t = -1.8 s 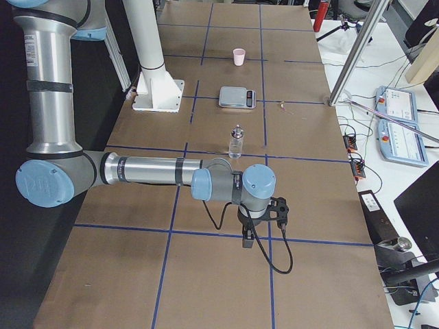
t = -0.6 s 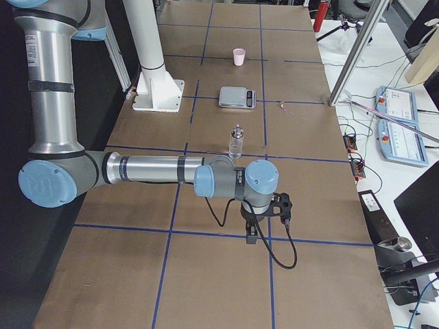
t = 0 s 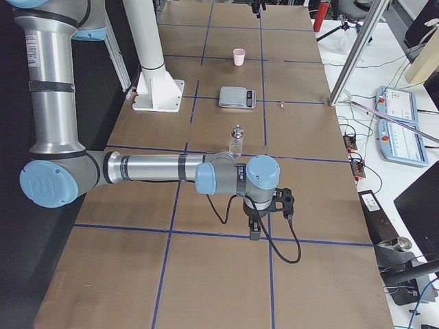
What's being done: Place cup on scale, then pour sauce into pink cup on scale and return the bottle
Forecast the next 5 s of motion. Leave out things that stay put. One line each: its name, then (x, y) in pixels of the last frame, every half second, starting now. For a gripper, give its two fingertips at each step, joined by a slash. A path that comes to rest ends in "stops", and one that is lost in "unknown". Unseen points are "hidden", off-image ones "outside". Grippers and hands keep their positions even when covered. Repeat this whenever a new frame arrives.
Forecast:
pink cup: (239, 57) (239, 57) (239, 57) (239, 57) (239, 57) (239, 57) (239, 57) (239, 56) (239, 55) (238, 69) (237, 81)
robot's left gripper: (265, 10)/(259, 18) (256, 34)/(255, 40) (248, 46)/(249, 51) (246, 46)/(247, 52) (242, 47)/(243, 53) (240, 48)/(240, 55) (239, 52)/(239, 55) (238, 54)/(238, 55) (240, 51)/(240, 51) (243, 58)/(243, 58) (235, 77)/(235, 78)
robot's right gripper: (252, 211)/(252, 236) (262, 204)/(264, 229) (263, 204)/(266, 228) (264, 200)/(267, 224) (263, 201)/(266, 224) (264, 200)/(267, 224) stops

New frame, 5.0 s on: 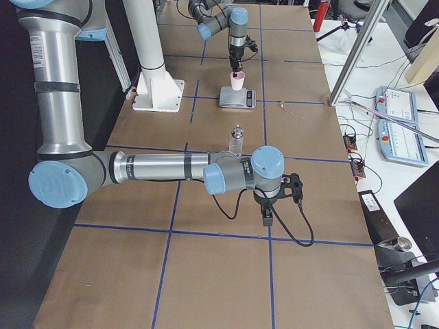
robot's left gripper: (236, 76)/(236, 77) (232, 84)/(233, 84) (231, 84)/(232, 85) (229, 70)/(233, 77) (247, 40)/(251, 46) (260, 20)/(263, 27) (263, 13)/(266, 20) (264, 9)/(266, 17) outside/(263, 7) outside/(260, 4) outside/(259, 6)
robot's right gripper: (264, 197)/(267, 220) (264, 196)/(267, 220) (265, 195)/(267, 218) (266, 189)/(267, 213) (265, 165)/(266, 188) (244, 125)/(243, 145) (232, 104)/(229, 122) (225, 114)/(222, 130) (227, 130)/(224, 145) (231, 138)/(229, 152) (234, 133)/(233, 146)

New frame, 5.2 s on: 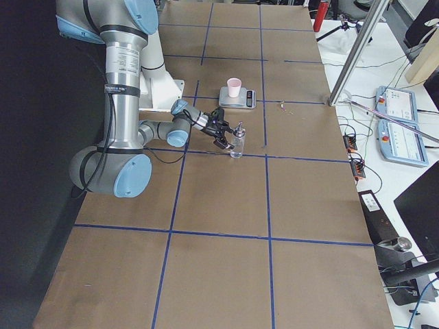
clear glass sauce bottle with metal spout: (237, 142) (237, 142) (237, 142) (238, 142) (240, 138) (245, 125) (250, 113) (248, 106) (246, 99) (246, 94) (248, 89)
robot's left gripper: outside/(259, 6) outside/(259, 6) outside/(259, 5) outside/(260, 5) outside/(260, 5) outside/(258, 5) outside/(252, 5) outside/(251, 0) stops
robot's right gripper: (235, 135)/(234, 148) (236, 136)/(235, 149) (238, 137)/(238, 150) (241, 137)/(240, 150) (245, 137)/(245, 146) (251, 125)/(253, 133) (253, 106)/(258, 112) (252, 99)/(259, 99) (246, 99)/(252, 92) (247, 98)/(252, 88) (249, 95)/(253, 84)

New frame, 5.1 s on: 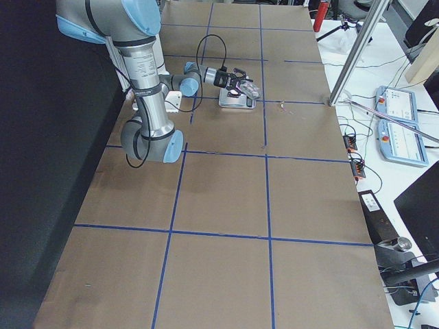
clear glass sauce bottle with metal spout: (248, 88) (249, 86) (250, 84) (248, 85) (244, 86) (241, 88) (240, 99) (241, 116) (242, 129) (242, 134) (242, 139)
robot's right gripper: (250, 94)/(253, 83) (253, 86)/(256, 74) (252, 89)/(256, 77) (249, 95)/(254, 87) (244, 90)/(249, 87) (242, 87)/(246, 90) (244, 97)/(246, 104) (246, 116)/(246, 126) (246, 130)/(246, 140) (247, 132)/(246, 142) (247, 135)/(247, 145)

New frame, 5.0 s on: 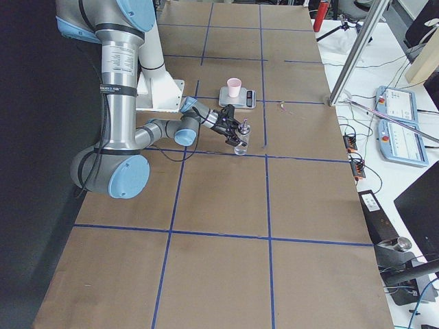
robot's right gripper: (247, 135)/(247, 145) (247, 138)/(246, 148) (246, 139)/(245, 148) (245, 139)/(245, 149) (244, 136)/(243, 148) (241, 135)/(240, 149) (228, 133)/(228, 147) (210, 128)/(207, 141) (213, 124)/(210, 137) (228, 136)/(231, 151) (244, 171)/(250, 191)

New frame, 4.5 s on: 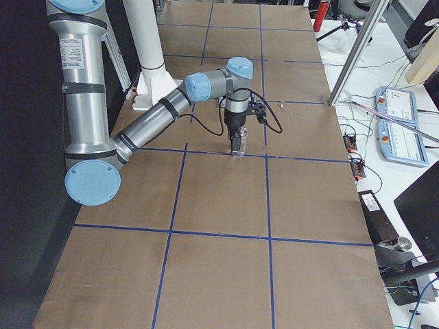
robot's left gripper: outside outside outside outside outside outside stops
robot's right gripper: (229, 138)/(232, 153) (245, 173)/(251, 194) (250, 194)/(257, 217) (250, 199)/(255, 222) (250, 199)/(254, 223) (249, 200)/(253, 223) (243, 205)/(246, 229) stops

